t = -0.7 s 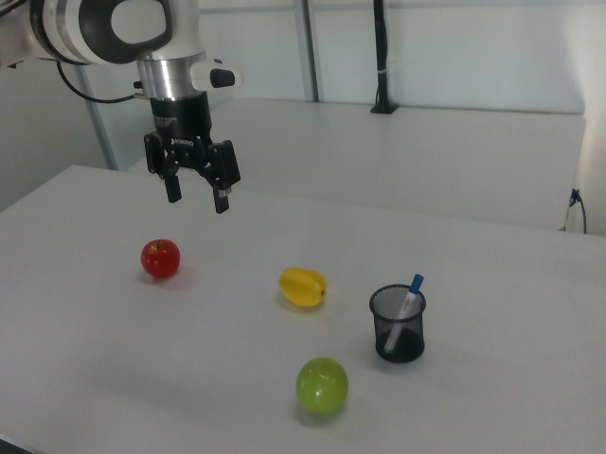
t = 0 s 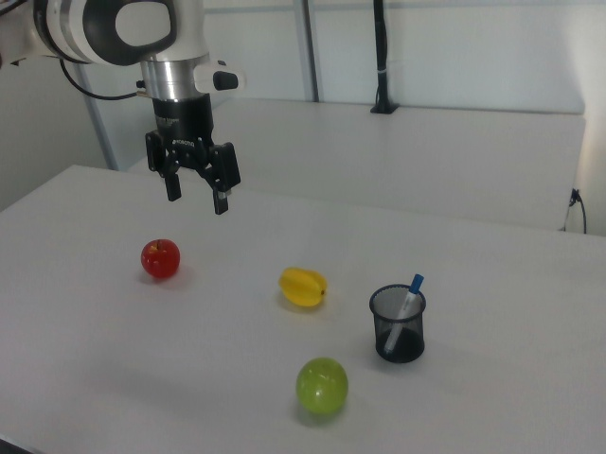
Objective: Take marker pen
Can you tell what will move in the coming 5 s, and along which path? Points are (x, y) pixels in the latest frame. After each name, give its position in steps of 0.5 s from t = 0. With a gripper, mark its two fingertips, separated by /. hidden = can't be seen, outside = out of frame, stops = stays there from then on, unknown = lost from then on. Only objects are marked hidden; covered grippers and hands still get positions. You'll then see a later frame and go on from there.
blue and white marker pen: (403, 314) (403, 314) (403, 314) (403, 314) (403, 314) (403, 314) (403, 314) (404, 314) (406, 314) (408, 313) (411, 292)
black two-finger gripper: (175, 199)/(221, 212) (235, 190)/(279, 206) (294, 181)/(336, 201) (344, 204)/(384, 225) (390, 236)/(429, 257) (402, 256)/(432, 274) (406, 274)/(427, 287) (411, 281)/(426, 291) (415, 283)/(426, 290) (419, 284)/(427, 289) (423, 262)/(430, 266)

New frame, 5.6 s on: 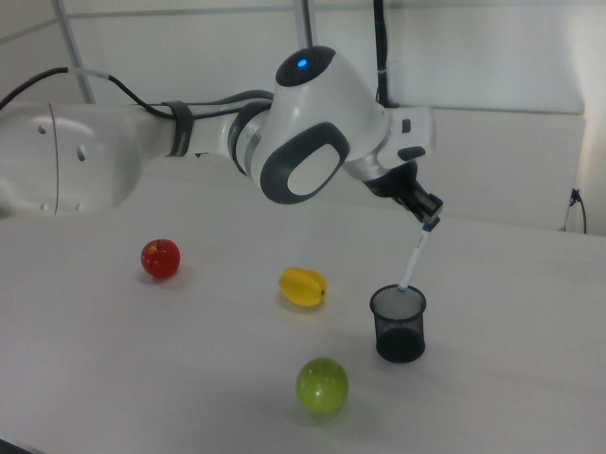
blue and white marker pen: (417, 253) (356, 237) (296, 222) (225, 240) (203, 286) (182, 331) (173, 349) (165, 366) (168, 370) (171, 374) (174, 376)
black two-finger gripper: (427, 221)/(435, 225) (368, 206)/(376, 209) (309, 192)/(316, 195) (239, 210)/(248, 212) (216, 258)/(225, 260) (195, 305)/(203, 306) (187, 323)/(195, 324) (179, 338)/(189, 340) (173, 334)/(194, 340) (167, 330)/(199, 339) (169, 269)/(209, 281)

